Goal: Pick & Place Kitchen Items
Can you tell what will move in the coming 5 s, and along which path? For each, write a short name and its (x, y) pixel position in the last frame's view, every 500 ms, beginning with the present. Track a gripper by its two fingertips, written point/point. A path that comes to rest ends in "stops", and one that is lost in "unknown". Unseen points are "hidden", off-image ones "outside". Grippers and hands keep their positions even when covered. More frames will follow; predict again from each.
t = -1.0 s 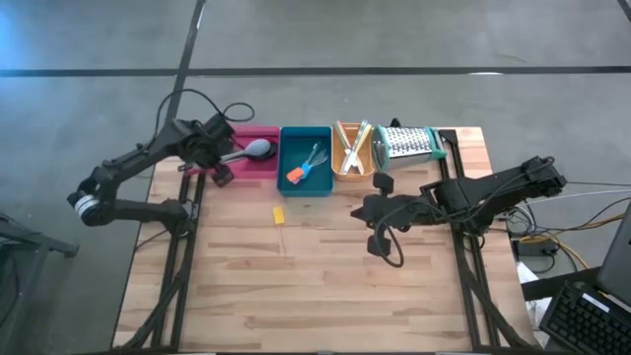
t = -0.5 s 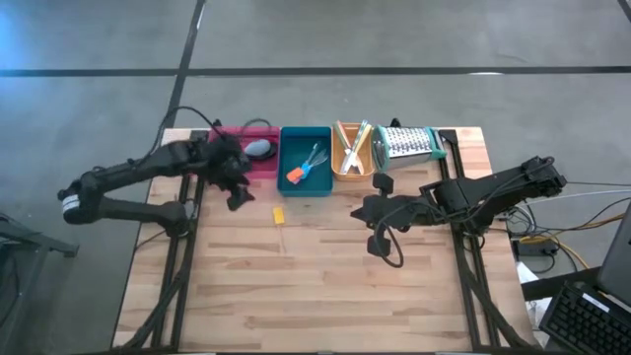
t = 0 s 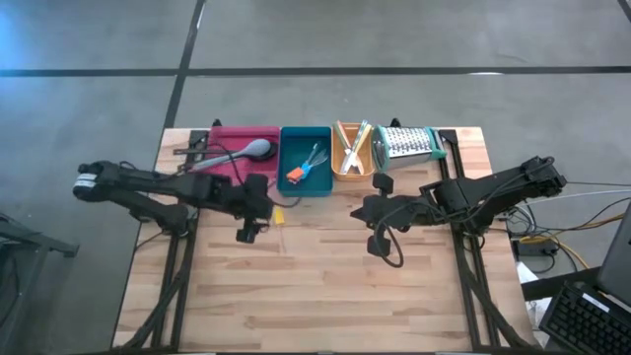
yellow silicone spatula: (281, 227) hidden hidden hidden hidden hidden hidden hidden (301, 150) (298, 155) (296, 162)
robot's left gripper: (272, 203)/(269, 222) (277, 220)/(268, 235) (278, 213)/(268, 227) (284, 213)/(273, 223) (278, 221)/(269, 227) (275, 223)/(274, 224) (279, 223)/(279, 223) (293, 207)/(293, 207) (301, 159)/(301, 160) (293, 158)/(293, 159) (291, 168)/(291, 169)

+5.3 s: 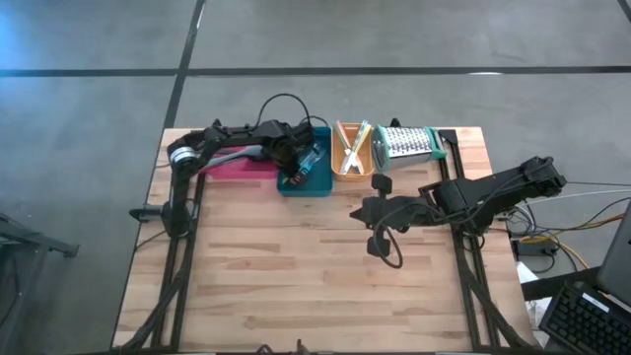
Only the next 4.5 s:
robot's left gripper: (291, 175)/(291, 175) (290, 175)/(293, 177) (292, 164)/(297, 170) (326, 181)/(327, 191) (267, 211)/(266, 220) (251, 202)/(252, 207) (250, 203)/(251, 206) (253, 210)/(254, 213) (256, 216)/(256, 219) (255, 216)/(256, 219)
robot's right gripper: (351, 216)/(351, 216) (351, 216)/(351, 216) (351, 216)/(351, 216) (355, 229)/(355, 229) (373, 234)/(373, 233) (383, 216)/(383, 216) (393, 213)/(393, 213) stops

